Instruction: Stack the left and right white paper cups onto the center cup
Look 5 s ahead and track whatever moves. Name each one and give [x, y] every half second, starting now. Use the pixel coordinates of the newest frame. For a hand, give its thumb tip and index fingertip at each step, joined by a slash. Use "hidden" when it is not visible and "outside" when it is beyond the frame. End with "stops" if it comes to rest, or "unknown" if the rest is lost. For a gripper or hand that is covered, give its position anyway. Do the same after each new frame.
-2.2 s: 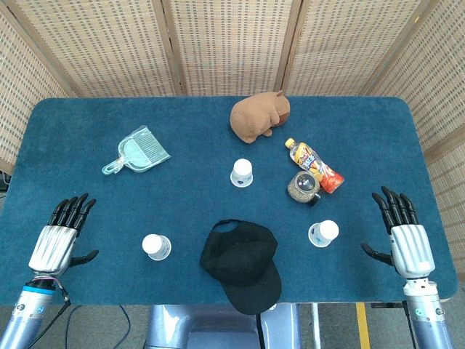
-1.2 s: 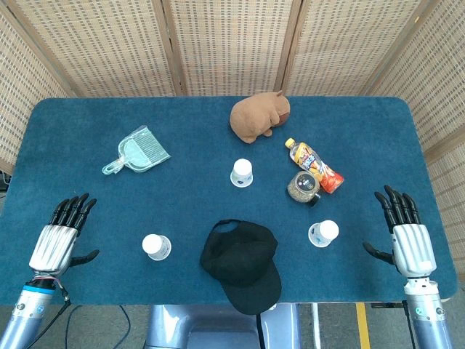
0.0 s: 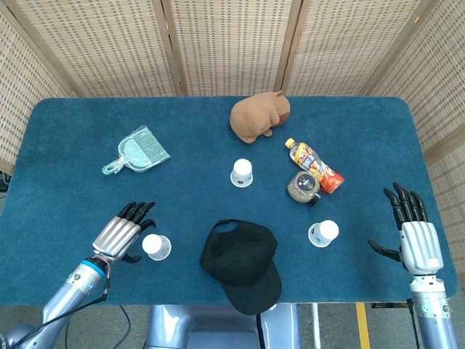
white paper cup: [156, 246] [157, 246] [161, 240] [177, 212] [208, 180] [232, 170] [249, 167] [249, 165] [245, 170] [243, 174] [243, 174]
left robot hand: [142, 257]/[155, 225] [146, 257]/[159, 229] [150, 250]/[162, 225] [166, 225]/[178, 198] [197, 193]/[209, 166] [222, 181]/[233, 156] [239, 177]/[249, 152] [240, 176]/[250, 151] [239, 179]/[252, 142] [209, 187]/[218, 141] [150, 210]/[151, 161]
right robot hand: [368, 241]/[384, 189] [371, 239]/[388, 188] [373, 238]/[391, 186] [377, 235]/[396, 184] [380, 232]/[399, 182] [381, 231]/[402, 181] [383, 229]/[405, 180] [382, 229]/[403, 180] [383, 229]/[405, 180] [381, 231]/[400, 181] [377, 233]/[395, 183]

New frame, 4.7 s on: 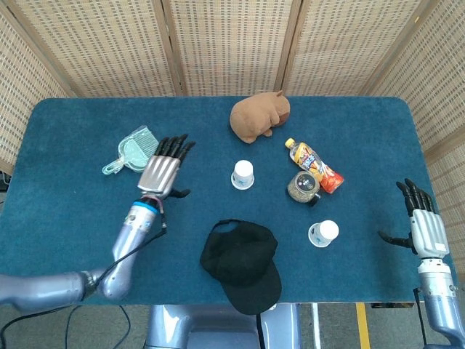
white paper cup: [323, 233] [323, 233] [323, 233] [323, 233] [323, 233] [323, 234] [321, 228] [299, 196] [263, 183] [253, 174] [245, 170]
left robot hand: [190, 191]/[195, 143] [123, 222]/[121, 172] [105, 247]/[101, 198] [106, 246]/[102, 198] [105, 246]/[102, 197] [106, 246]/[102, 197] [105, 245]/[100, 196] [103, 243]/[97, 194] [101, 241]/[94, 192] stops
right robot hand: [379, 232]/[397, 182] [376, 233]/[393, 183] [360, 226]/[362, 190] [336, 242]/[333, 209] [331, 244]/[327, 212] [328, 244]/[325, 220] [325, 238]/[323, 214] [305, 209]/[303, 183] [268, 195]/[264, 169] [258, 184]/[254, 159] [251, 179]/[246, 152]

